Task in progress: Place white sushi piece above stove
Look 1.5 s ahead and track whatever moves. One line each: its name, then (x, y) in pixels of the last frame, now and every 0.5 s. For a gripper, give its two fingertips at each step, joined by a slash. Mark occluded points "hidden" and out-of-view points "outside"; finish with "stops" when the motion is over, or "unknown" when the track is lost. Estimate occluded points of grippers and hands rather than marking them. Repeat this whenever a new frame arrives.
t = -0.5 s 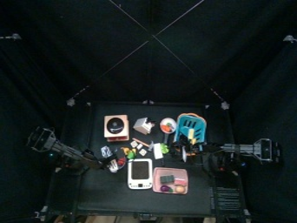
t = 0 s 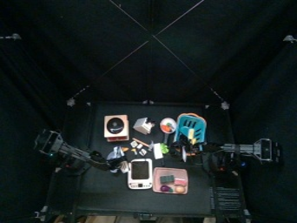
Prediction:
robot's left gripper: (128, 152)/(130, 159) (142, 148)/(146, 154) (145, 146)/(149, 151) (145, 145)/(150, 153)

